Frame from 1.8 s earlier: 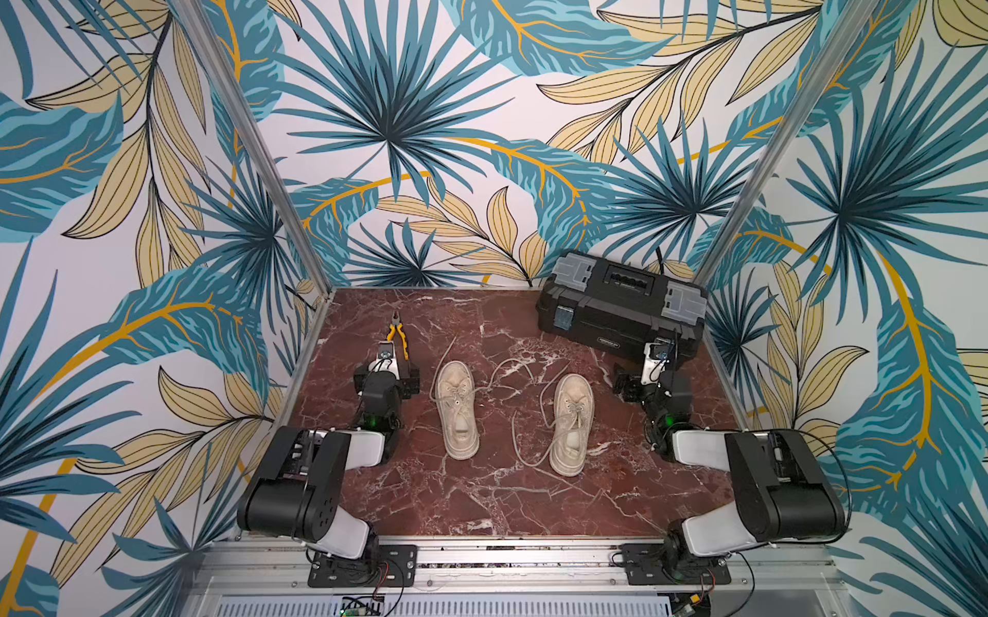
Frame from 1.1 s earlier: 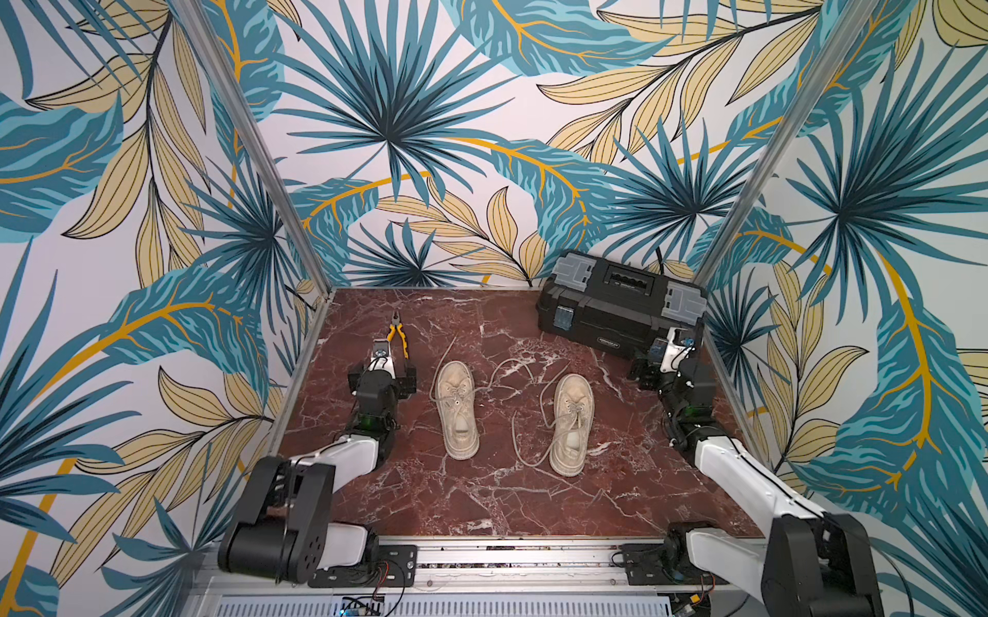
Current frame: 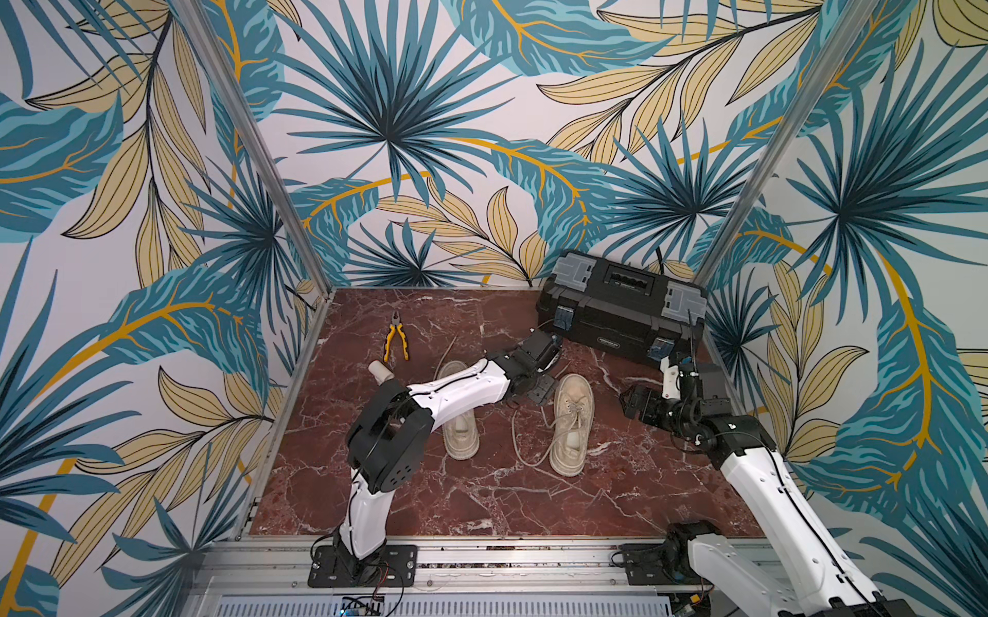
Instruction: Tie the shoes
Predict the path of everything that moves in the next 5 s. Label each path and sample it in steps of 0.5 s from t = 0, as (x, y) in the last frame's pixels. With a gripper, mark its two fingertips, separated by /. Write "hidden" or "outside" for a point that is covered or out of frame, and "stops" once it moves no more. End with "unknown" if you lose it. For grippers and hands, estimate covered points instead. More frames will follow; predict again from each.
beige lace-up shoe: (571, 424) (571, 424) (571, 424) (571, 424) (571, 424) (571, 424) (571, 424) (560, 422) (547, 421) stops
robot's left gripper: (525, 372)/(548, 389) (533, 387)/(550, 400) (538, 387)/(550, 396) (542, 389)/(543, 389) (537, 369)/(538, 369) (525, 358)/(526, 358) (523, 360)/(524, 360) (518, 361)/(518, 361) (507, 359)/(507, 359) (528, 359)/(528, 359) (536, 362)/(536, 362)
robot's right gripper: (621, 397)/(657, 409) (622, 399)/(658, 412) (623, 398)/(659, 412) (623, 403)/(659, 417) (616, 401)/(647, 413) (578, 413)/(608, 419) (565, 417)/(588, 421) (562, 415)/(565, 416) (540, 412)/(556, 412) (537, 372)/(558, 373) (541, 353)/(549, 374)

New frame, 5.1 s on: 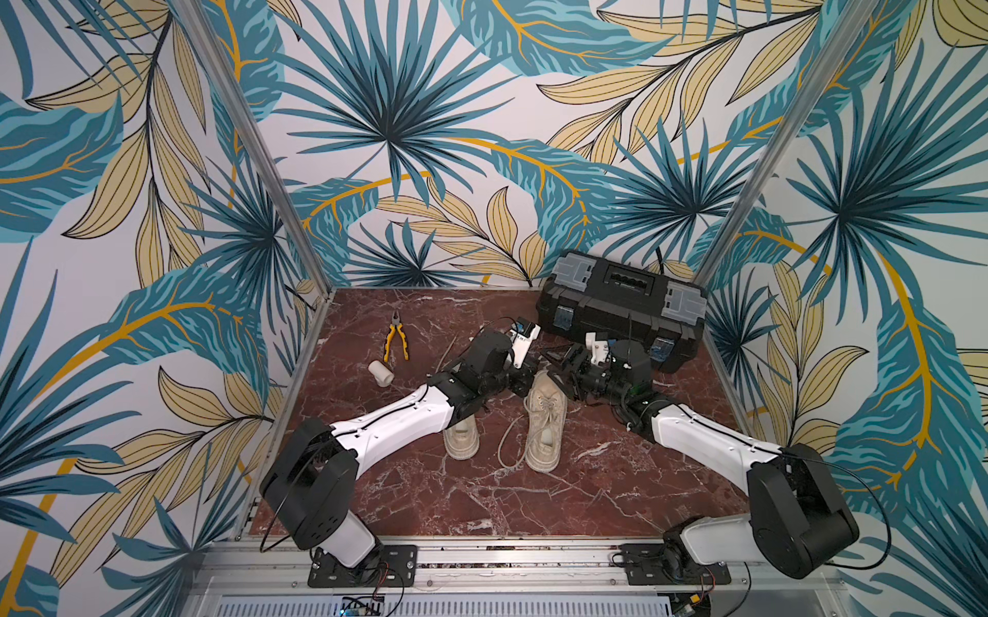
robot's left gripper: (538, 362)/(538, 362) (538, 365)/(541, 367) (529, 362)/(547, 376) (543, 371)/(555, 382) (552, 370)/(553, 370) (533, 360)/(533, 361) (531, 360)/(531, 360) (529, 361)/(530, 361) (529, 362)/(530, 362) (530, 363)/(530, 363) (537, 368)/(537, 368)
robot's right gripper: (542, 350)/(548, 371) (543, 353)/(543, 354) (550, 347)/(550, 348) (552, 351)/(553, 351) (553, 350)/(554, 353) (573, 366)/(589, 370) (522, 427)/(542, 424) (499, 444)/(515, 440) (495, 451)/(509, 447) (511, 436)/(512, 436) (550, 383)/(550, 383)

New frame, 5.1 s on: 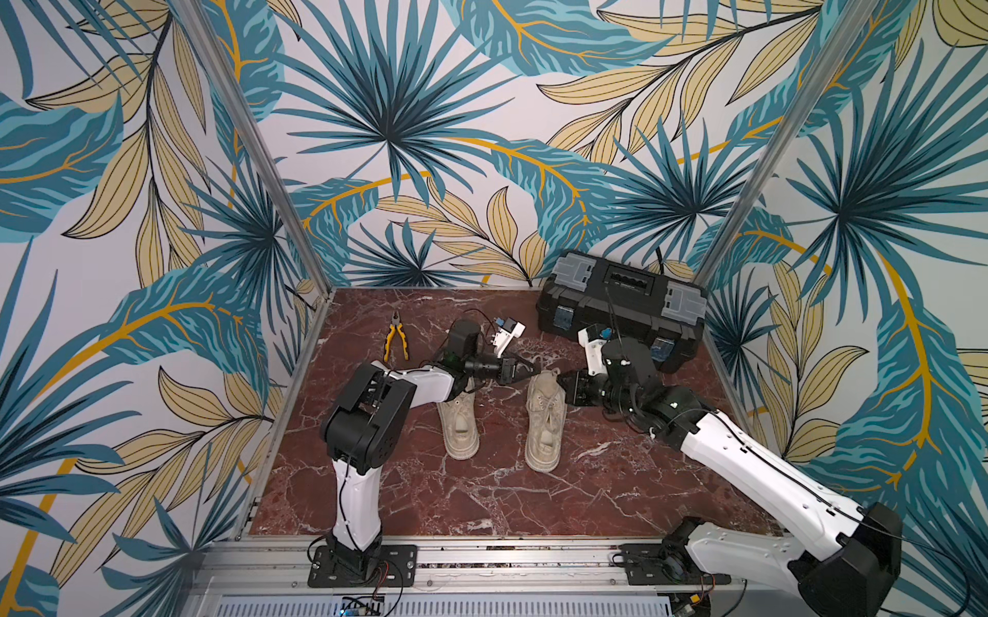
robot's left gripper: (540, 371)/(540, 371) (551, 377)/(551, 378) (555, 378)/(556, 379) (555, 380)/(556, 382) (556, 381)/(558, 384) (557, 384)/(559, 387) (560, 382)/(561, 385) (561, 382)/(561, 382) (561, 379)/(562, 379) stops
robot's right gripper: (559, 378)/(559, 378) (574, 353)/(574, 353) (577, 344)/(577, 345) (574, 336)/(574, 336) (569, 331)/(570, 331) (564, 325)/(564, 325) (557, 325)/(557, 325) (566, 323)/(566, 323) (541, 338)/(557, 342) (575, 366)/(594, 367) (556, 376)/(569, 375)

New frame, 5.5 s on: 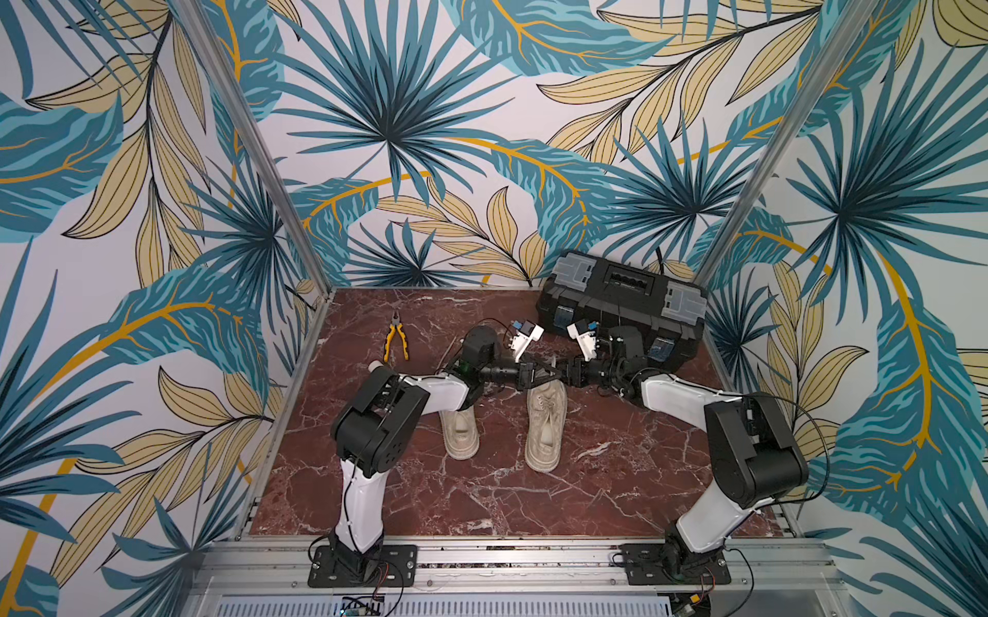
robot's right gripper: (546, 368)/(553, 366) (561, 371)/(561, 371) (566, 379)/(567, 379) (559, 387)/(560, 386) (555, 392)/(555, 391) (560, 398)/(561, 398) (553, 410)/(564, 401) (573, 398)/(585, 394) (564, 404)/(572, 403) (555, 401)/(562, 400) (551, 403)/(557, 402)

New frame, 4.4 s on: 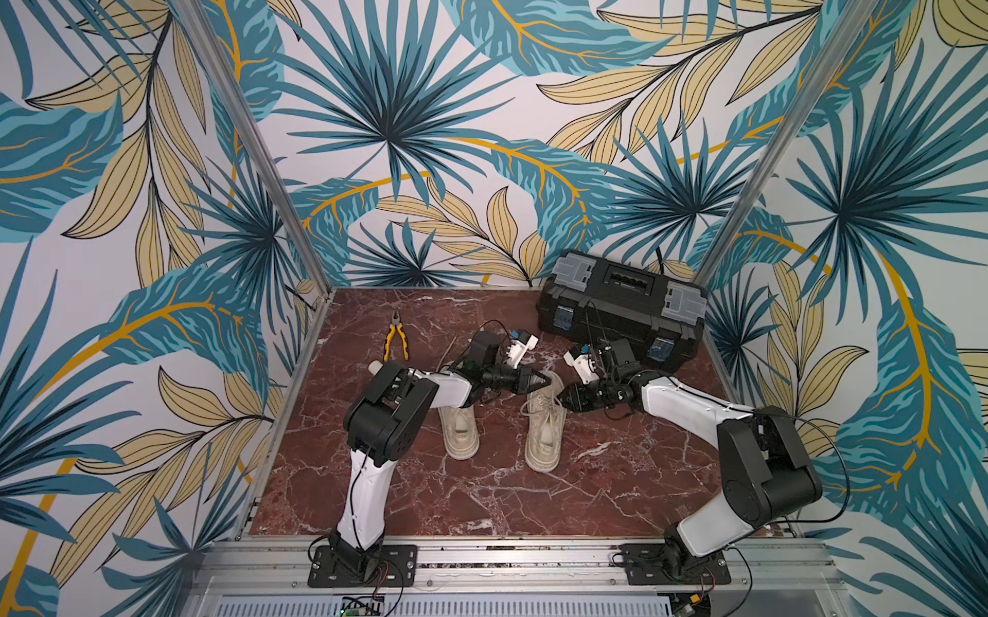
robot's left gripper: (550, 382)/(551, 382) (550, 383)/(551, 383) (550, 384)/(551, 384) (550, 381)/(551, 381) (530, 384)/(543, 389) (528, 379)/(546, 386) (545, 382)/(561, 390) (529, 369)/(546, 376) (516, 370)/(533, 376) stops
robot's right gripper: (556, 401)/(563, 400) (551, 403)/(558, 401) (548, 408)/(554, 407) (559, 403)/(559, 403) (586, 413)/(586, 413) (590, 428)/(591, 428) (591, 440)/(592, 440) (615, 447)/(615, 447) (603, 410)/(620, 410) (581, 399)/(595, 398) (576, 399)/(580, 399)

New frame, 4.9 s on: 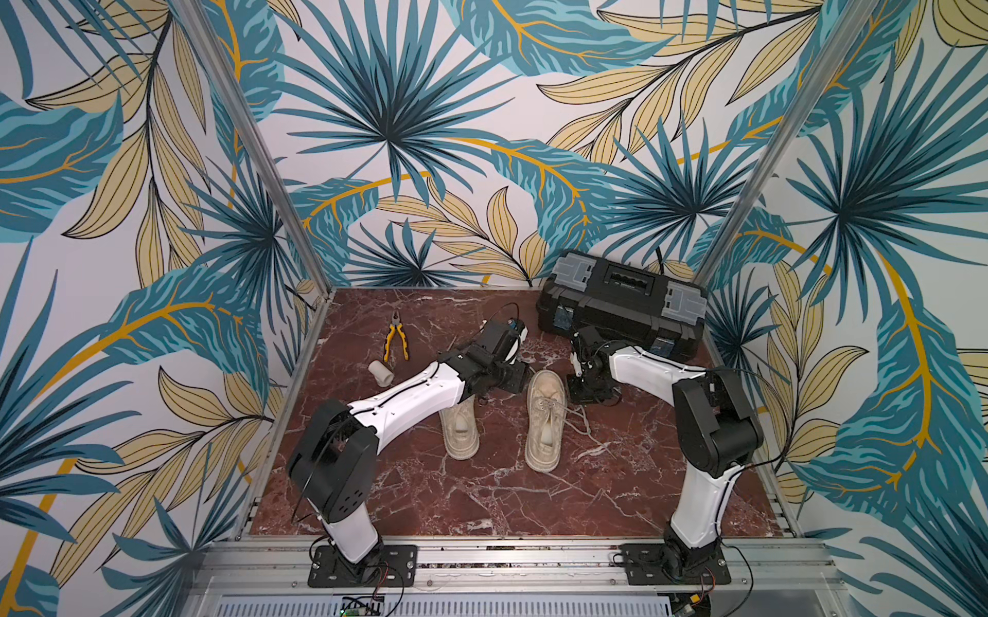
robot's left gripper: (509, 369)/(528, 375) (511, 368)/(533, 374) (538, 365)/(559, 364) (559, 380)/(577, 373) (566, 381)/(583, 372) (572, 385)/(585, 378) (577, 379)/(578, 379) (571, 372)/(571, 372) stops
robot's right gripper: (573, 401)/(583, 400) (582, 384)/(582, 384) (579, 386)/(580, 386) (577, 391)/(577, 391) (577, 392)/(577, 392) (574, 392)/(574, 392) (577, 392)/(587, 393) (594, 432)/(609, 433) (586, 428)/(604, 428) (585, 423)/(604, 422) (583, 417)/(606, 415)

